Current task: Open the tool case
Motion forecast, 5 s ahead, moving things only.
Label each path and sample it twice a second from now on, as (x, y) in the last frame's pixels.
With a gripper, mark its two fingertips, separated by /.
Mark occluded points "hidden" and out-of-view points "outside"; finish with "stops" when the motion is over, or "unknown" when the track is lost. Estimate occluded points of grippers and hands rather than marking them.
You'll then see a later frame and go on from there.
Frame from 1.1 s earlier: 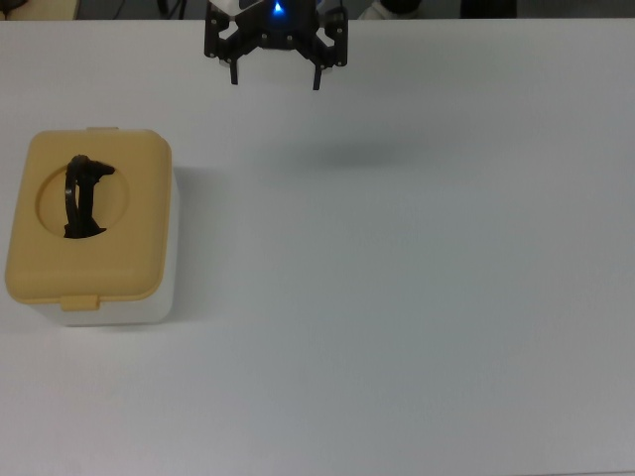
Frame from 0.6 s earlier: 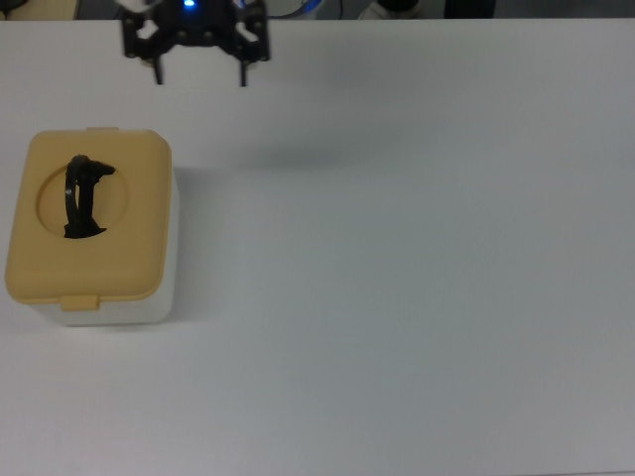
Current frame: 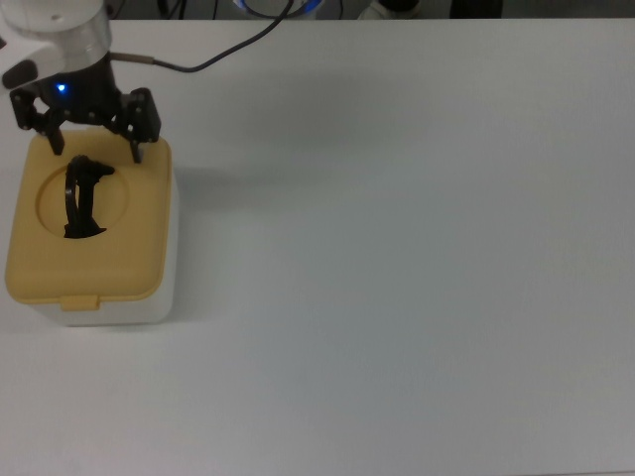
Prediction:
yellow lid with black handle: (89, 215) (89, 215) (89, 215) (89, 215) (88, 215) (98, 212) (151, 208) (278, 218) (293, 229) (289, 240) (288, 245)
gripper: (63, 150)/(136, 158) (5, 150)/(79, 154) (37, 171)/(109, 173) (60, 180)/(102, 181) (72, 188)/(81, 188) (66, 186)/(74, 186) (147, 174)/(156, 173) (272, 189)/(280, 188) (290, 210)/(297, 209) (282, 220)/(289, 219) (270, 224)/(296, 220)

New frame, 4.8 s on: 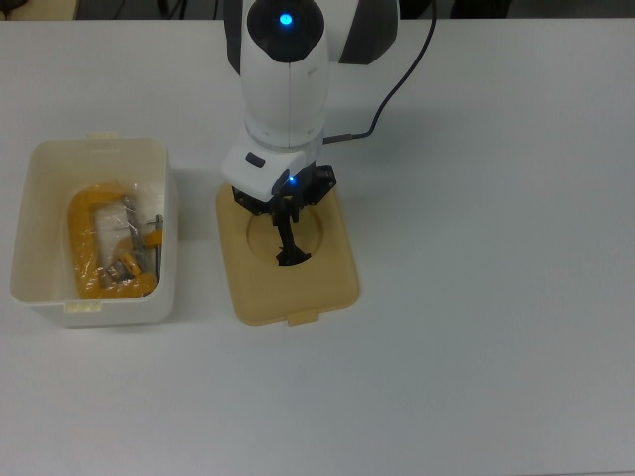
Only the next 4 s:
gripper: (276, 223)/(294, 220) (239, 201)/(290, 194) (161, 127)/(238, 127) (123, 114)/(202, 119) (98, 80)/(176, 84) (116, 77)/(192, 79) (179, 85)/(255, 79) (178, 84)/(254, 79) (181, 70)/(257, 63)

